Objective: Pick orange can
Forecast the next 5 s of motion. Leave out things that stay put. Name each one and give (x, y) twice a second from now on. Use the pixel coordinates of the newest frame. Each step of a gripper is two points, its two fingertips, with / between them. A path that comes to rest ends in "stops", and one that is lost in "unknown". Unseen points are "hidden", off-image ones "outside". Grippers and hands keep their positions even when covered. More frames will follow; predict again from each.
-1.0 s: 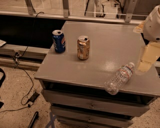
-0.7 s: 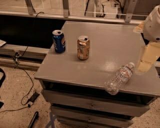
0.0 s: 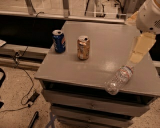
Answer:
orange can: (84, 48) (84, 48) (84, 48) (84, 48) (84, 48) (84, 48) (84, 48) (84, 47) (84, 47) (83, 46) (83, 44)
robot gripper: (130, 64)/(126, 23) (114, 56)/(111, 15) (111, 53)/(109, 14) (94, 50)/(95, 18) (83, 51)/(89, 24) (84, 51)/(90, 25) (84, 51)/(90, 26) (83, 51)/(89, 29) (82, 48)/(85, 35) (82, 47)/(85, 35) (83, 45)/(86, 32)

